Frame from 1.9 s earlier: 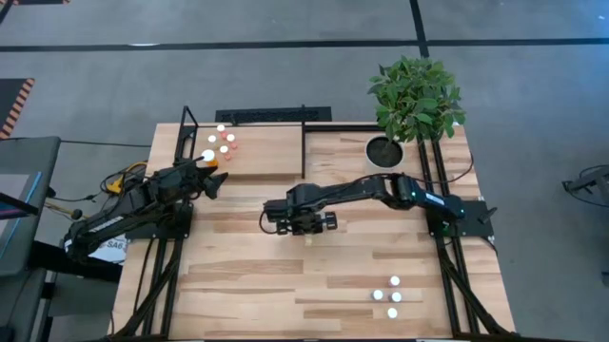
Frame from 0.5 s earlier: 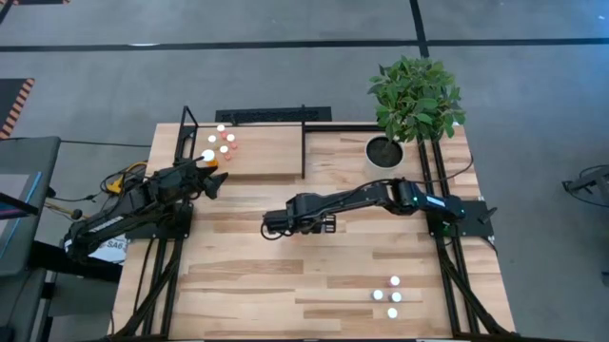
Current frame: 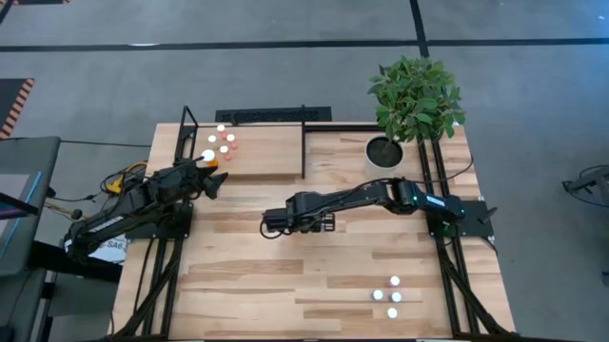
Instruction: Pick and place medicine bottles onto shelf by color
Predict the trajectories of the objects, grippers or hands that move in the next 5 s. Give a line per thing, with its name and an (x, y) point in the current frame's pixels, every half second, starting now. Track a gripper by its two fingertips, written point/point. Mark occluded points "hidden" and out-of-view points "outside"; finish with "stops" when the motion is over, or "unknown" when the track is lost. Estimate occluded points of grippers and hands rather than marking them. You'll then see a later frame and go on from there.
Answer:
robot's right gripper: (301, 225)/(312, 225) (300, 221)/(315, 222) (306, 214)/(325, 215) (354, 222)/(374, 225) (388, 252)/(407, 261) (382, 272)/(400, 281) (384, 283)/(401, 293) (384, 282)/(398, 290) (379, 277)/(387, 281) (356, 259)/(364, 261) (336, 255)/(344, 255)

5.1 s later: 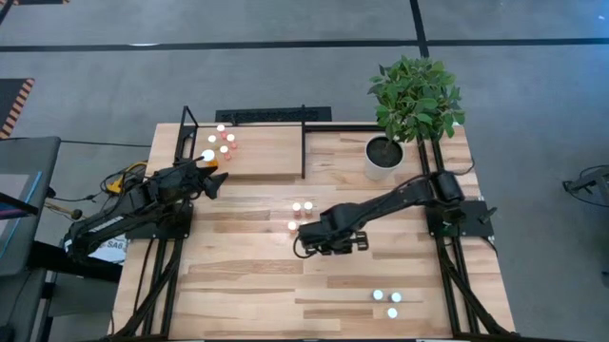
robot's right gripper: (332, 254)/(340, 253) (322, 249)/(329, 248) (317, 245)/(326, 244) (316, 244)/(328, 243) (325, 253)/(343, 249) (345, 261)/(365, 263) (369, 281)/(388, 286) (375, 288)/(394, 284) (371, 296)/(386, 284) (370, 304)/(383, 292) (371, 305)/(384, 293)

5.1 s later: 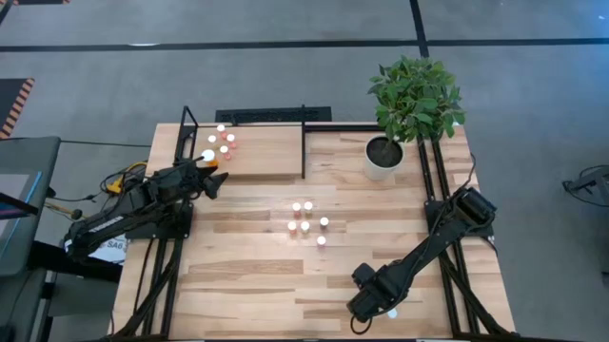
robot's right gripper: (371, 305)/(383, 293) (373, 301)/(378, 296) (360, 290)/(367, 285) (335, 250)/(343, 248) (330, 238)/(338, 237) (328, 236)/(336, 235) (326, 236)/(339, 234) (331, 236)/(346, 233) (358, 236)/(374, 234) (396, 276)/(412, 277) (397, 289)/(414, 290)

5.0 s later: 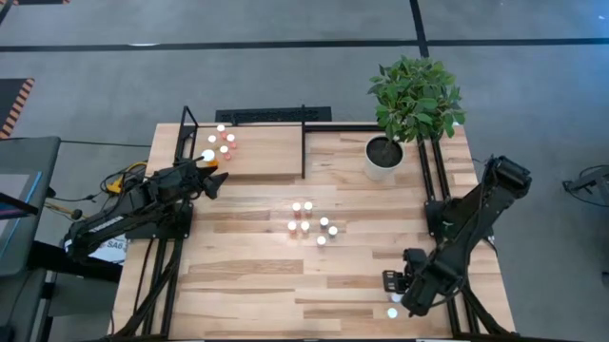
robot's right gripper: (397, 289)/(414, 290) (391, 292)/(406, 293) (386, 300)/(402, 301) (388, 298)/(395, 298) (371, 287)/(380, 286) (351, 276)/(359, 274) (325, 263)/(334, 260) (321, 255)/(330, 254) (311, 258)/(320, 257) stops

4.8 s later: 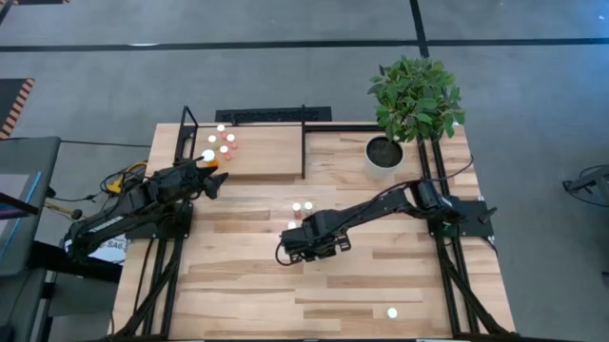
robot's right gripper: (313, 259)/(322, 257) (316, 259)/(327, 257) (314, 261)/(331, 258) (330, 264)/(348, 258) (364, 287)/(382, 282) (382, 312)/(401, 308) (382, 318)/(401, 314) (386, 317)/(395, 315) (373, 305)/(382, 303) (348, 273)/(356, 272) (336, 257)/(343, 257)

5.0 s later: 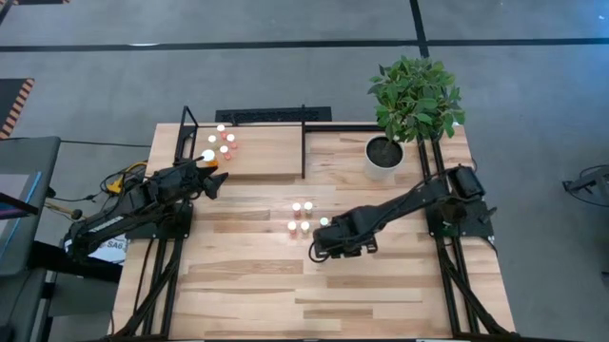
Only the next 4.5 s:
robot's right gripper: (336, 257)/(343, 257) (332, 262)/(340, 261) (328, 272)/(336, 270) (324, 274)/(333, 272) (322, 275)/(331, 274) (323, 276)/(332, 274) (324, 278)/(333, 276) (322, 278)/(336, 274) (333, 275)/(349, 269) (351, 263)/(365, 257)

